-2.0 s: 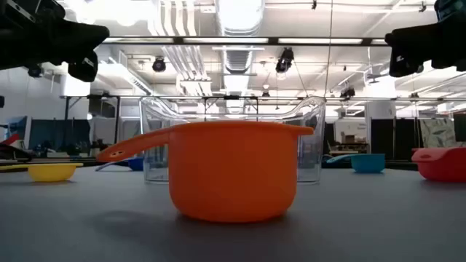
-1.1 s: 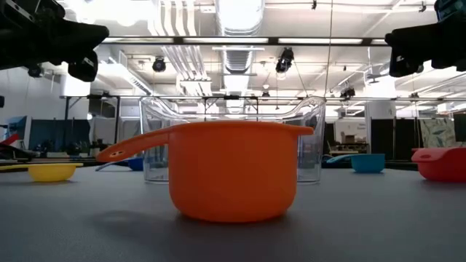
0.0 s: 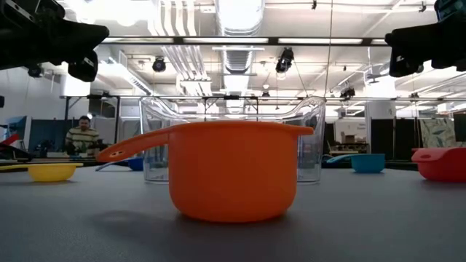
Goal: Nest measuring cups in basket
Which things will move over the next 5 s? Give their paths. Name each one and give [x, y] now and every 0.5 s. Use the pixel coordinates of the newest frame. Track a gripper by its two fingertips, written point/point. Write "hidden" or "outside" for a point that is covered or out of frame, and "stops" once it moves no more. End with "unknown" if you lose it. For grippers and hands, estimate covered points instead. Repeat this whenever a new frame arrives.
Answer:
robot's left gripper: [106, 32]/[106, 32] [106, 32]/[106, 32] [107, 33]/[107, 33] [106, 32]/[106, 32] [106, 32]/[106, 32] [107, 33]/[107, 33] [106, 32]/[106, 32] [106, 32]/[106, 32] [107, 22]/[107, 22] [132, 3]/[132, 3] outside

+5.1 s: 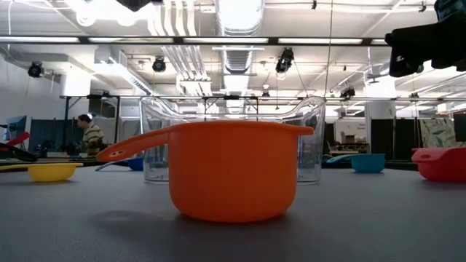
orange measuring cup: [226, 169] [226, 169] [226, 169] [228, 160] [240, 156] [244, 156] [250, 165] stops
robot's left gripper: [161, 0]/outside [193, 48]/[173, 31] [175, 125]/[144, 119] [176, 137]/[141, 130] [166, 164]/[141, 165] [156, 163]/[146, 163] [173, 144]/[145, 138] [203, 127]/[179, 118] [244, 100]/[235, 69] [246, 99]/[239, 70] [266, 129]/[265, 105]

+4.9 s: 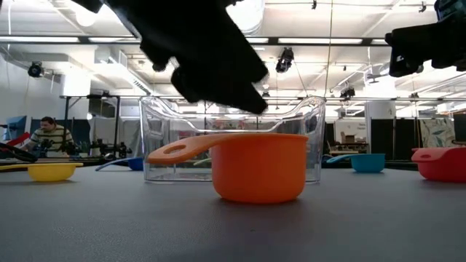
orange measuring cup: [250, 165] [253, 165] [209, 129] [99, 72] [4, 52] hidden hidden hidden [1, 84] [107, 83] [165, 99]
dark purple measuring cup: hidden hidden hidden hidden hidden hidden hidden hidden [2, 100] [111, 94] [170, 107]
robot's left gripper: [262, 110]/[259, 81] [271, 161]/[270, 158] [260, 128]/[260, 128] [83, 29]/[83, 29] outside outside outside outside outside [109, 56]/[108, 55] [156, 114]/[156, 114]

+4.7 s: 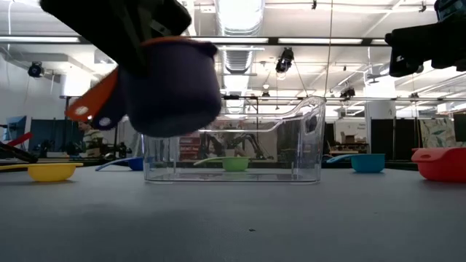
orange measuring cup: [160, 83] [169, 110] [177, 137] [182, 154] stops
dark purple measuring cup: [165, 90] [173, 118] [180, 146] [184, 162] stops
red measuring cup: [446, 164] [446, 164] [446, 164] [446, 164] [446, 164] [446, 164] [446, 164] [446, 164] [445, 164] [403, 132] [336, 80]
robot's left gripper: [143, 72]/[143, 72] [157, 137]/[153, 136] [181, 54]/[156, 40] outside outside outside outside outside outside stops
robot's right gripper: [391, 46]/[387, 48] [391, 46]/[387, 48] [391, 46]/[387, 48] [391, 45]/[387, 47] [391, 2]/[387, 6] [369, 25]/[367, 28] [410, 87]/[409, 88] [448, 119]/[435, 122] outside/[461, 149] [454, 137]/[453, 137] [378, 61]/[378, 61]

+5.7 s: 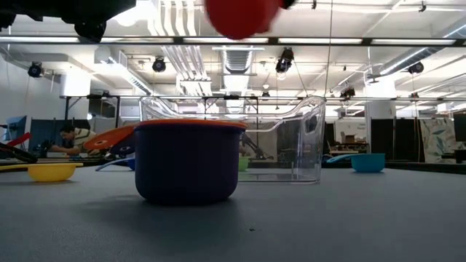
red measuring cup: [242, 6] [191, 55] [184, 95] [179, 119] [179, 119] [177, 119] [175, 119] [175, 127] [176, 135] [177, 143] [177, 143]
robot's right gripper: outside [215, 17]/[215, 17] [219, 51]/[218, 55] outside/[219, 3] [216, 22]/[214, 30] [230, 57]/[230, 57] [223, 37]/[223, 37] [212, 90]/[212, 90] [241, 46]/[241, 46] [310, 71]/[310, 71] [351, 120]/[351, 120]

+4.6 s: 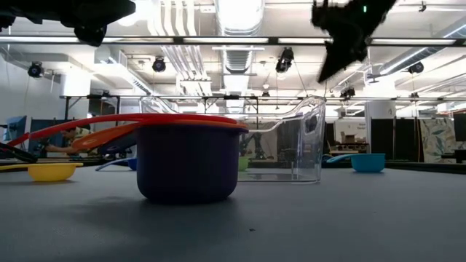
teal measuring cup: [366, 162] [366, 162] [366, 162] [358, 159] [351, 160] [349, 162] [343, 162] [344, 162] [344, 162] [339, 146] [328, 108]
robot's left gripper: [135, 7]/[135, 7] [135, 7]/[135, 7] [135, 10]/[135, 10] [135, 11]/[135, 11] [134, 13]/[134, 13] [134, 14]/[134, 14] [134, 14]/[134, 14] [134, 16]/[134, 16] [134, 17]/[134, 17] [134, 20]/[134, 20] [134, 20]/[134, 20]
robot's right gripper: [322, 84]/[322, 84] [354, 126]/[355, 126] [373, 151]/[375, 148] [369, 160]/[371, 158] [361, 146]/[362, 145] [357, 144]/[359, 141] [366, 165]/[366, 162] [354, 139]/[355, 138] [356, 150]/[356, 145] [359, 165]/[359, 162] [347, 126]/[347, 126]

